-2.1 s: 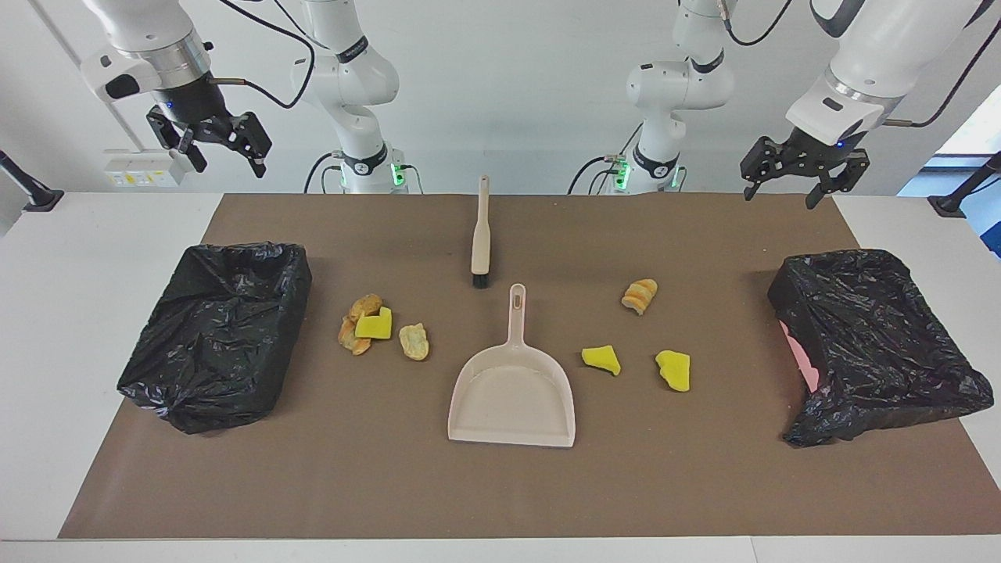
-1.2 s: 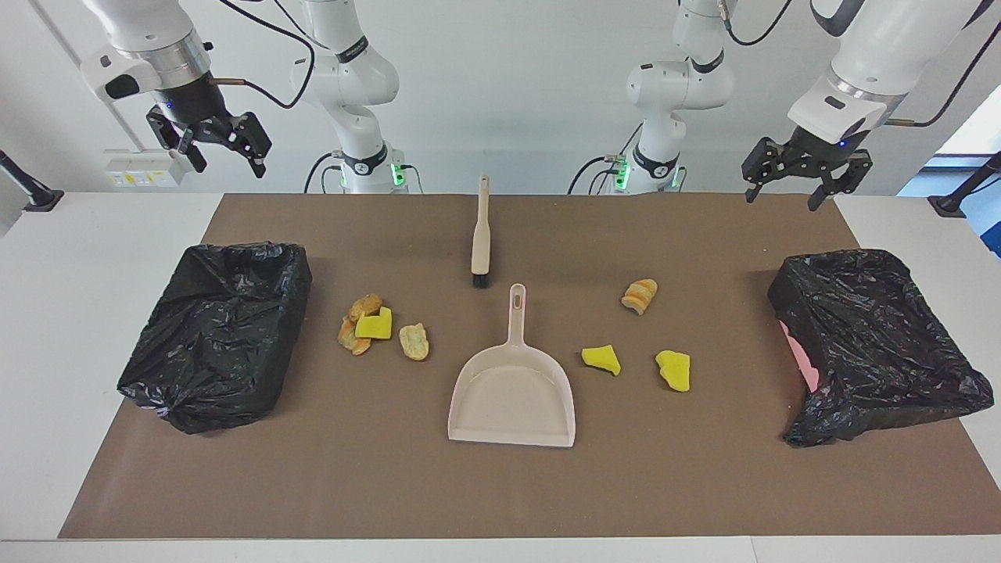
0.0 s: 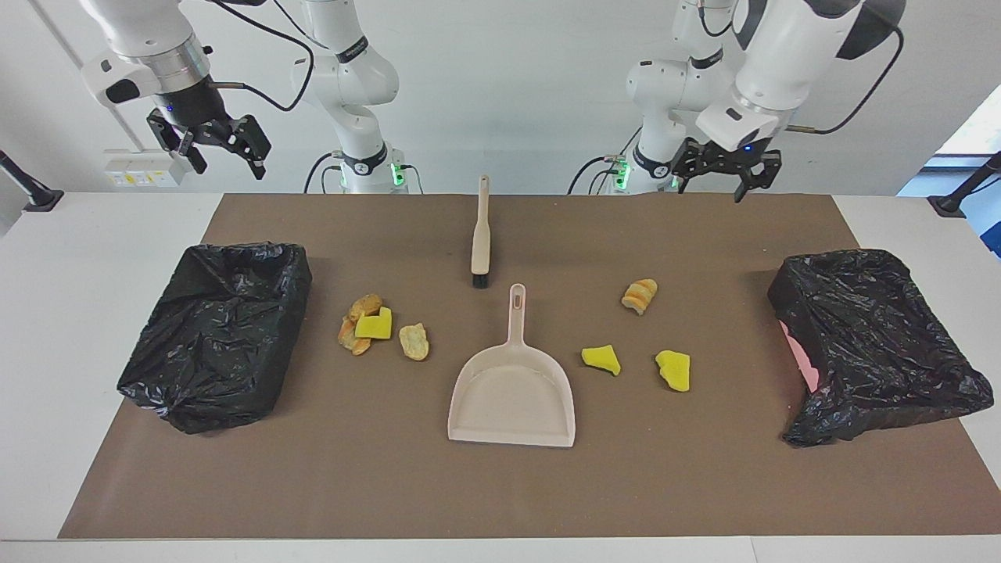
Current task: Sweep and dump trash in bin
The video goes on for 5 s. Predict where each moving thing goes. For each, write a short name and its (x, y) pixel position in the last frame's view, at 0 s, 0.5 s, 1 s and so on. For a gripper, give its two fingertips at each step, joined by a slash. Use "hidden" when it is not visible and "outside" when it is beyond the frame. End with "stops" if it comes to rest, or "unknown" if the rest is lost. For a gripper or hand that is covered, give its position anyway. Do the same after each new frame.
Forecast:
beige hand brush: (482, 238) (482, 238) (482, 238) (482, 238) (482, 238) (482, 238) (492, 243) (533, 240) (579, 265) (619, 313) (685, 343)
robot's left gripper: (688, 190)/(741, 198) (575, 184)/(623, 190) (510, 176)/(552, 184) (468, 197)/(506, 203) (464, 201)/(500, 206) (463, 196)/(492, 201) (489, 203)/(499, 204) (527, 190)/(538, 189) (569, 218)/(580, 215) (590, 264)/(601, 261) (667, 294)/(680, 292)
robot's right gripper: (205, 170)/(259, 176) (205, 170)/(259, 176) (211, 170)/(264, 176) (211, 169)/(264, 174) (211, 169)/(263, 174) (211, 169)/(264, 175) (211, 169)/(264, 175) (217, 170)/(270, 176) (286, 199)/(337, 204) (395, 289)/(440, 300) (462, 305)/(505, 313)

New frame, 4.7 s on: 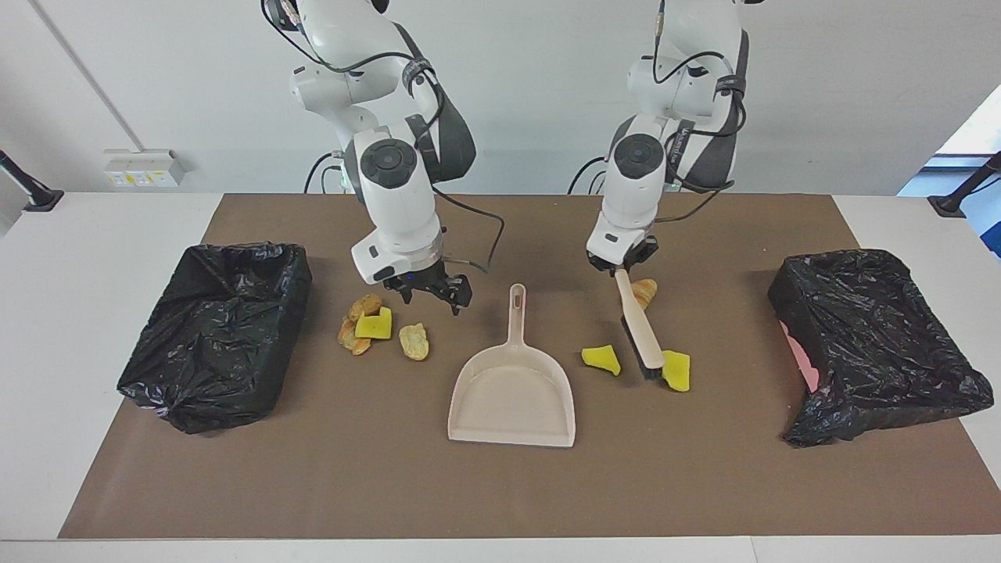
beige hand brush: (638, 324) (705, 351) (723, 357) (686, 347) (624, 330) (650, 300) (680, 278) (679, 274) (645, 289) (600, 292) (557, 277)
beige dustpan: (513, 386) (513, 386) (513, 386) (516, 386) (499, 375) (486, 332) (497, 311) (513, 309) stops
yellow sponge piece: (601, 360) (601, 360) (601, 360) (601, 360) (567, 341) (559, 334) (561, 332) (569, 332) (569, 335) (525, 330) (500, 326)
yellow sponge piece: (674, 369) (674, 369) (674, 369) (652, 364) (595, 346) (588, 335) (589, 331) (595, 332) (596, 340) (551, 331) (518, 325)
small striped croissant: (640, 296) (640, 296) (640, 296) (640, 296) (640, 296) (640, 296) (640, 296) (640, 296) (623, 307) (584, 312) (528, 301)
robot's left gripper: (613, 275)/(625, 272) (686, 301)/(699, 298) (717, 298)/(731, 299) (691, 292)/(704, 295) (648, 283)/(660, 288) (661, 239)/(673, 244) (662, 227)/(675, 225) (646, 228)/(657, 223) (619, 251)/(630, 249) (595, 251)/(607, 253) (560, 236)/(571, 240)
robot's right gripper: (411, 301)/(455, 312) (477, 306)/(520, 312) (488, 317)/(530, 321) (499, 322)/(514, 323) (457, 314)/(472, 308) (424, 279)/(433, 268) (434, 296)/(438, 284) (453, 298)/(456, 285) stops

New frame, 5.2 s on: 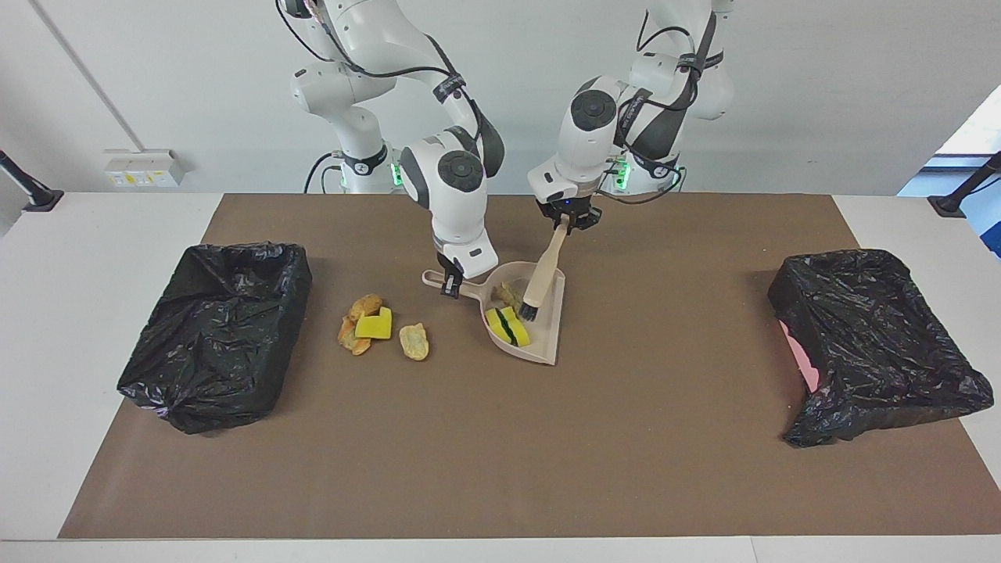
beige hand brush: (544, 272) (576, 270) (576, 260) (530, 230) (519, 219) stops
beige dustpan: (515, 308) (512, 312) (480, 319) (379, 277) (239, 258) (197, 265) (171, 271) (167, 254) (212, 242) (323, 280) (416, 321)
yellow sponge piece: (499, 325) (493, 329) (454, 333) (340, 296) (201, 280) (210, 298) (232, 320) (255, 338) stops
yellow sponge piece: (515, 325) (509, 330) (470, 336) (360, 296) (223, 277) (229, 294) (245, 309) (261, 317) stops
small striped croissant: (510, 297) (508, 304) (476, 311) (374, 271) (231, 250) (232, 261) (236, 273) (238, 283) stops
robot's left gripper: (557, 229)/(568, 233) (582, 220)/(594, 222) (561, 217)/(573, 216) (517, 192)/(527, 191) (508, 182)/(518, 181) (506, 186)/(517, 186) (497, 190)/(526, 187) (514, 222)/(554, 223) (628, 254)/(678, 259) (710, 247)/(765, 251) (749, 214)/(806, 219)
robot's right gripper: (452, 297)/(456, 285) (451, 297)/(456, 286) (416, 296)/(423, 284) (298, 246)/(309, 234) (151, 225)/(164, 213) (82, 222)/(95, 209) (89, 239)/(99, 226) (61, 215)/(72, 201) (119, 168)/(134, 158) (285, 200)/(303, 196) (393, 255)/(410, 254)

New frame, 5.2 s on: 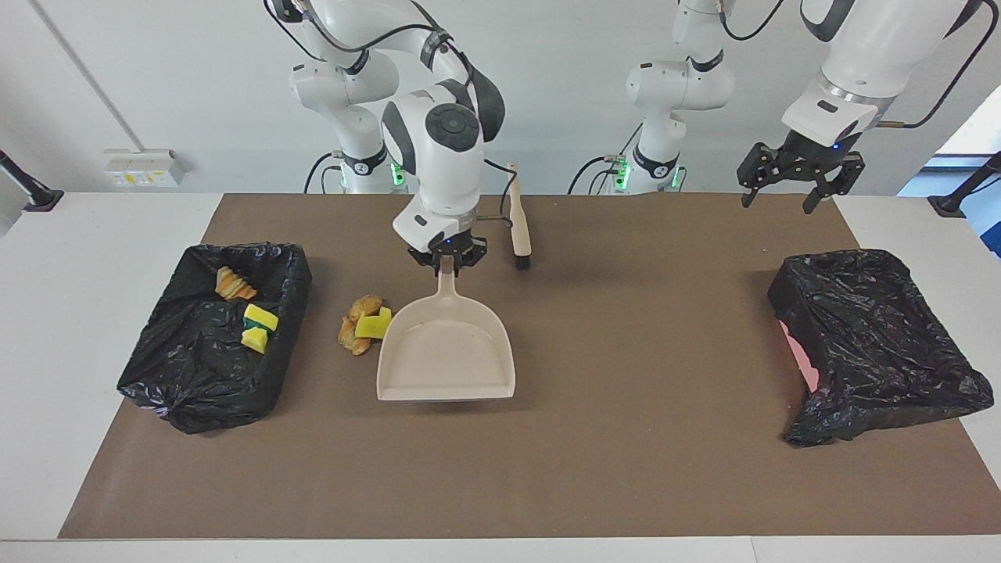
beige hand brush: (519, 222) hidden hidden hidden (519, 222) (519, 222) (519, 222) (509, 221) (457, 231) (376, 274) (340, 311)
beige dustpan: (446, 342) (526, 380) (536, 394) stops
robot's left gripper: (749, 204)/(806, 209) (752, 195)/(808, 201) (753, 188)/(809, 195) (750, 186)/(805, 192) (750, 185)/(805, 192) (751, 185)/(806, 192) (703, 204)/(759, 215) (585, 253)/(635, 264) (522, 290)/(567, 299) (519, 309)/(563, 318) (516, 321)/(559, 328)
robot's right gripper: (435, 273)/(451, 273) (517, 310)/(532, 311) (527, 329)/(544, 329) (514, 277)/(559, 277) (506, 188)/(546, 186) (494, 180)/(530, 177) (500, 191)/(526, 189) (510, 189)/(520, 188) (454, 184)/(465, 185) (354, 233)/(366, 233) (324, 266)/(336, 265)

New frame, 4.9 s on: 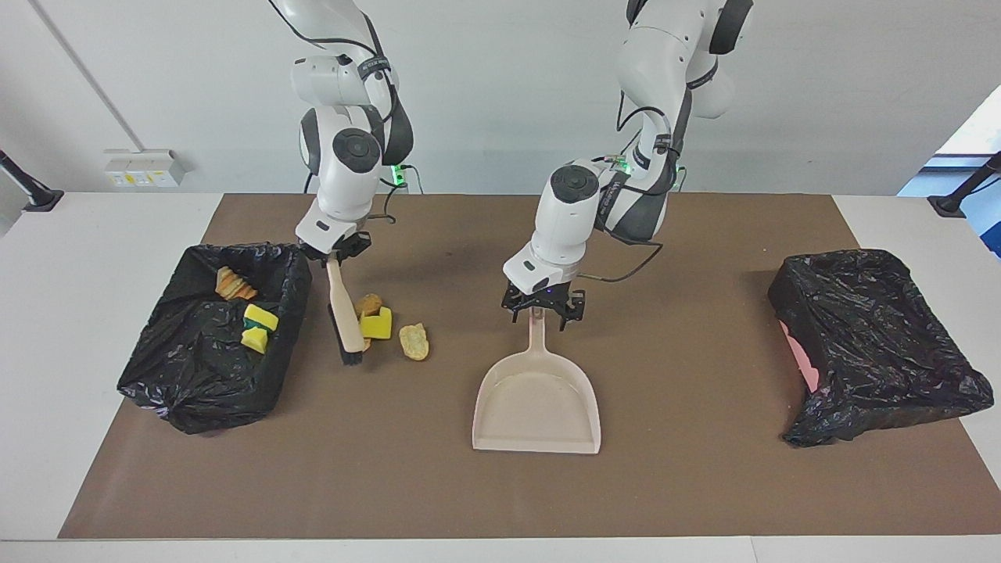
beige hand brush: (343, 310) (334, 315) (379, 309) (378, 297) (369, 284) (431, 293) (503, 296) (458, 294) (452, 325) (451, 315) (411, 265)
beige dustpan: (536, 394) (535, 395) (527, 393) (540, 364) (546, 345) (540, 333) stops
yellow sponge piece: (374, 324) (380, 322) (413, 313) (423, 311) (427, 313) (468, 317) (548, 322) stops
pale bread piece: (413, 341) (415, 341) (426, 341) (431, 342) (432, 342) (448, 349) (469, 355) (469, 355) (480, 352) (501, 340) (524, 322)
brown bread nugget: (366, 306) (371, 305) (402, 289) (411, 271) stops
small striped croissant: (355, 335) (363, 334) (401, 333) (411, 331) (411, 330) (453, 337) (540, 347) stops
robot's left gripper: (516, 320)/(559, 327) (524, 327)/(547, 330) (535, 326)/(549, 329) (596, 302)/(608, 312) (605, 303)/(612, 315) (599, 300)/(604, 312) stops
robot's right gripper: (323, 264)/(335, 263) (313, 271)/(325, 269) (366, 264)/(377, 262) (362, 249)/(373, 248) (362, 237)/(373, 238) (429, 249)/(440, 248) (508, 251)/(518, 250) (438, 235)/(450, 235) (417, 295)/(429, 292) (485, 269)/(496, 267) (413, 209)/(425, 210)

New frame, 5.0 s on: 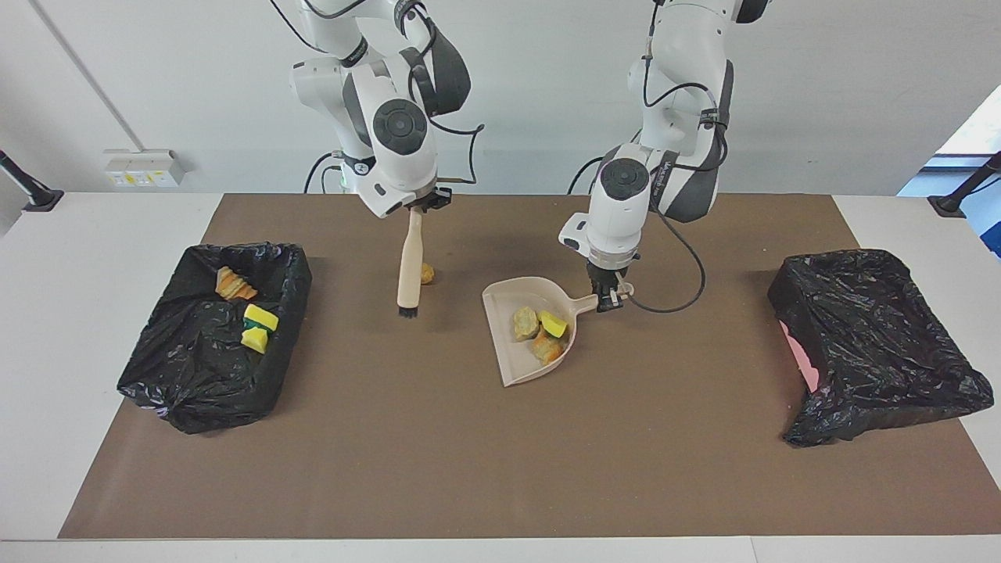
beige hand brush: (410, 264) (382, 241) (434, 254) (478, 260) (477, 256) (445, 246) (462, 240) (491, 240) (497, 245) stops
beige dustpan: (536, 327) (516, 308) (517, 300) (525, 298) (543, 301) (588, 302) (666, 297) (777, 295) (877, 298) (929, 295) (957, 282)
yellow sponge piece: (552, 324) (530, 308) (531, 300) (538, 299) (555, 303) (602, 305) (685, 299) (803, 290) (906, 288) (932, 288) (912, 285)
pale bread piece: (524, 322) (502, 303) (503, 295) (511, 294) (528, 298) (574, 299) (654, 295) (768, 291) (866, 294) (889, 293) (867, 285)
brown bread nugget: (416, 272) (416, 272) (462, 271) (501, 272) (518, 277) (562, 278) (632, 271) (735, 273) (825, 283) (850, 287) (837, 282)
small striped croissant: (546, 347) (521, 327) (520, 319) (526, 318) (543, 322) (589, 324) (674, 323) (798, 317) (908, 316) (930, 315) (895, 308)
robot's left gripper: (596, 299)/(601, 311) (576, 289)/(578, 301) (576, 282)/(578, 293) (581, 280)/(583, 291) (600, 287)/(602, 299) (642, 291)/(644, 303) (734, 278)/(740, 291) (836, 259)/(849, 270) (918, 245)/(935, 254) outside outside
robot's right gripper: (412, 208)/(424, 209) (386, 195)/(396, 197) (420, 220)/(430, 219) (495, 213)/(505, 210) (476, 212)/(486, 210) (434, 198)/(446, 197) (458, 196)/(470, 196) (495, 196)/(505, 196) (491, 207)/(501, 208) (486, 213)/(513, 213) (439, 235)/(480, 238)

